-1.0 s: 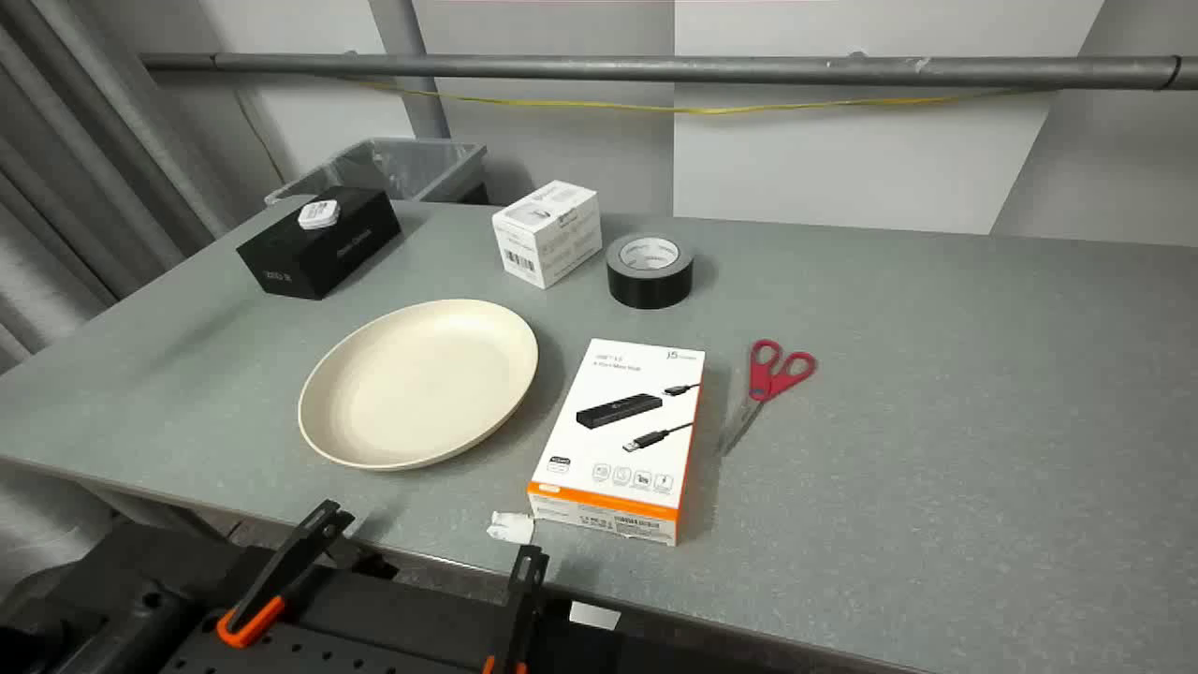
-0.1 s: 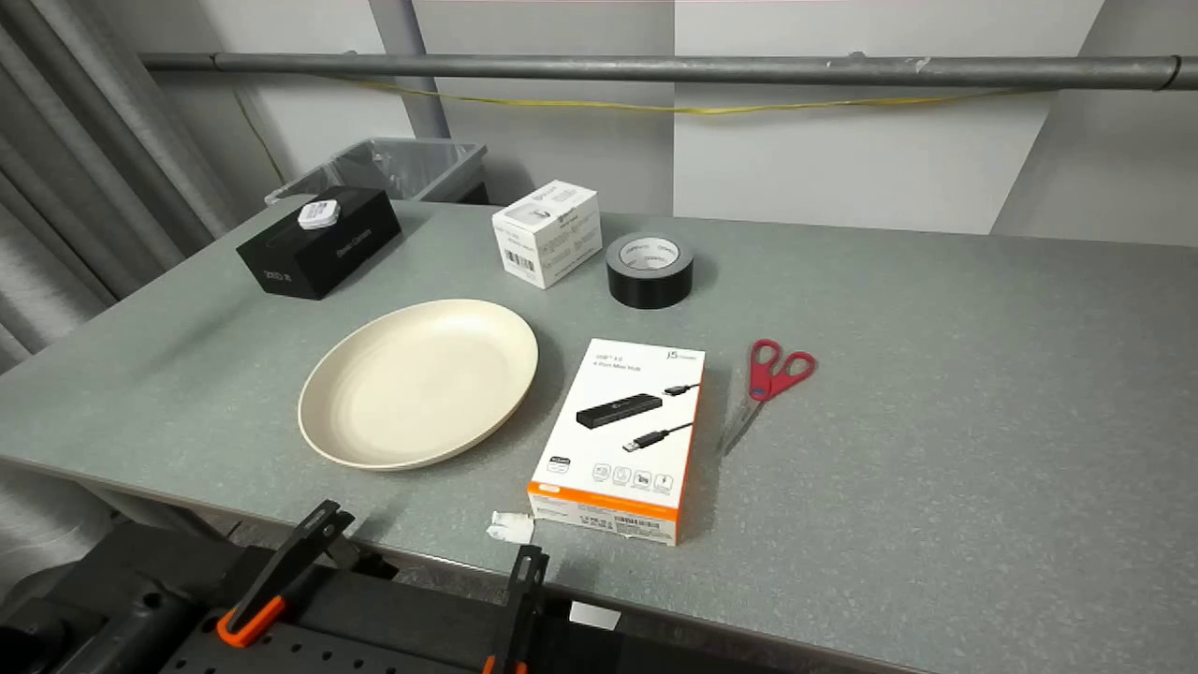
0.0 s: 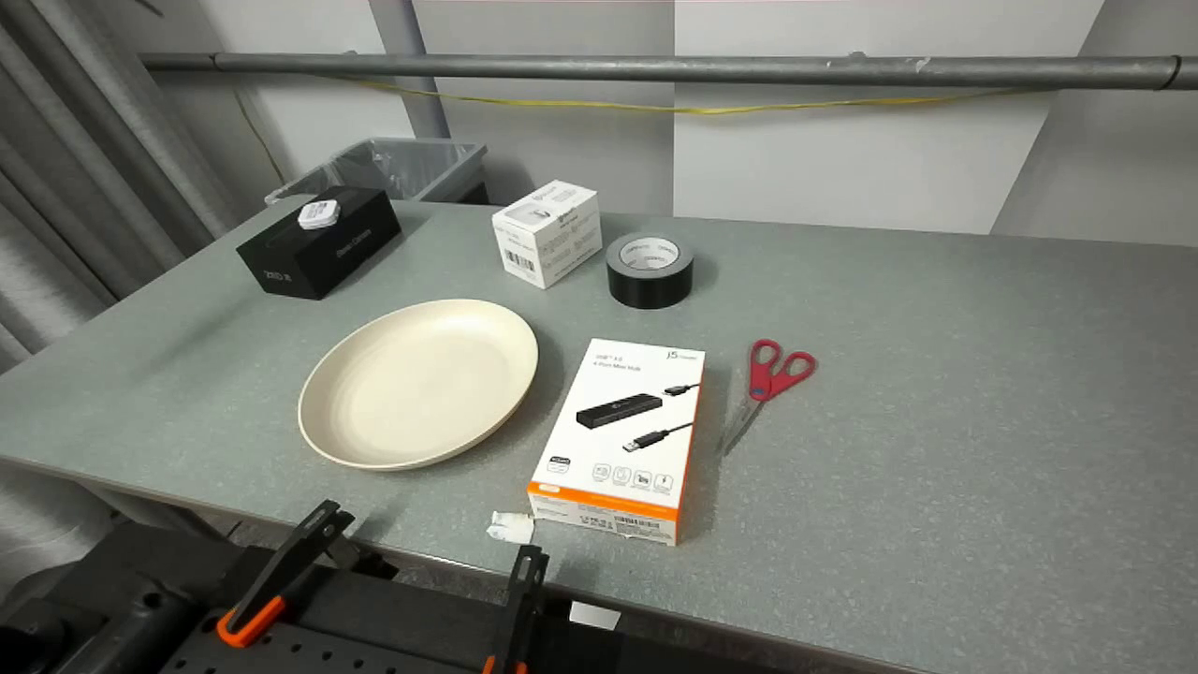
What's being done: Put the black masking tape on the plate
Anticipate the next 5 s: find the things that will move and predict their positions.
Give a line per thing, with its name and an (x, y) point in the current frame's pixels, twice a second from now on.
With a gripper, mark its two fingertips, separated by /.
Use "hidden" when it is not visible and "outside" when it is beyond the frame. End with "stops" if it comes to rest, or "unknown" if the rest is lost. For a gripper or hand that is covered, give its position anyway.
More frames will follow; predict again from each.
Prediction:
black tape roll: (650, 271) (650, 271) (650, 271) (650, 271) (650, 271) (650, 271) (650, 271) (650, 271) (654, 269) (643, 247) (548, 258)
robot gripper: outside (565, 137)/(666, 139) (560, 140)/(661, 144) (560, 170)/(650, 168) (562, 200)/(642, 195) (580, 237)/(652, 233) (594, 253)/(661, 252) (599, 269)/(645, 263) (607, 270)/(631, 265) (594, 249)/(619, 245) (492, 273)/(518, 258)

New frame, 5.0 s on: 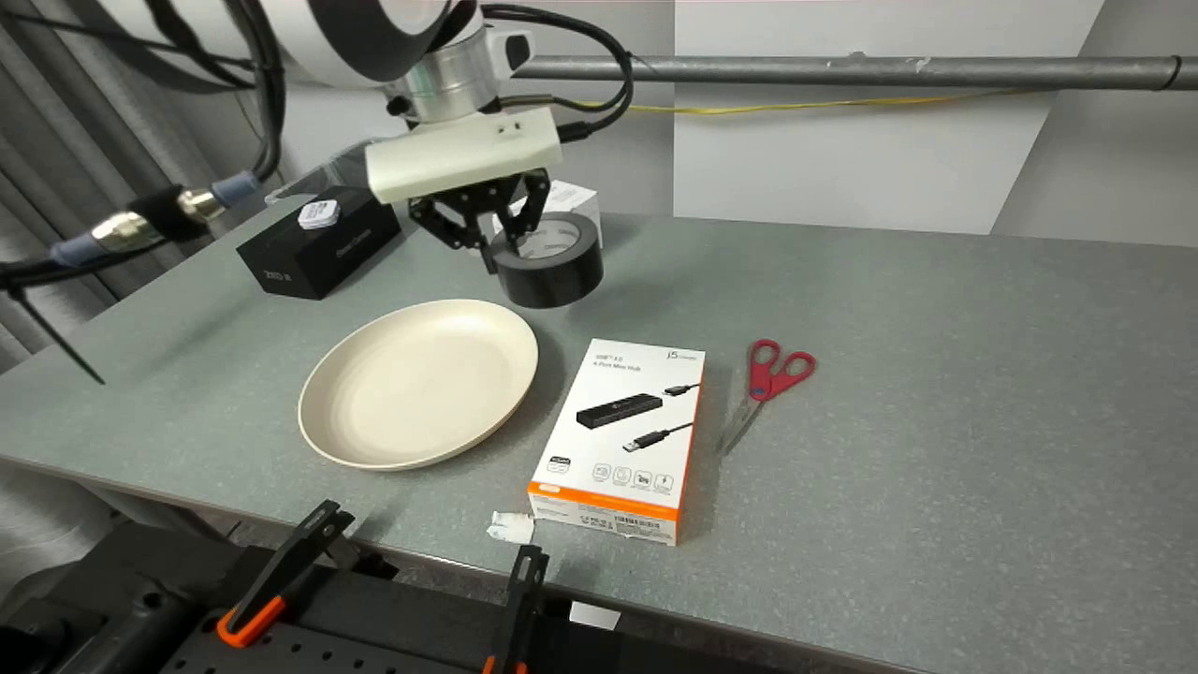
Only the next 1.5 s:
black tape roll: (548, 258) (455, 334) (437, 360) (429, 374)
robot gripper: (492, 273)/(518, 258) (399, 359)/(425, 339) (372, 383)/(413, 358) (357, 395)/(408, 367)

